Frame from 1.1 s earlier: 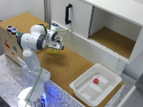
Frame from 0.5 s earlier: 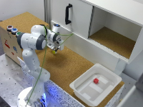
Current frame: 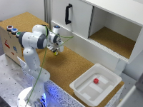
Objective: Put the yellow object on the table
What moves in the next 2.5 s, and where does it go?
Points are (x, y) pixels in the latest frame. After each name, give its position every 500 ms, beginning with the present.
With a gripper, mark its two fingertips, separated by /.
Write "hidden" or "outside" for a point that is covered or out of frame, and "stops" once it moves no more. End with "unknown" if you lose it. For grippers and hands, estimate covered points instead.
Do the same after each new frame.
gripper: (58, 51)/(56, 50) (59, 51)/(56, 49) (58, 49)/(54, 46) (57, 48)/(52, 44) stops

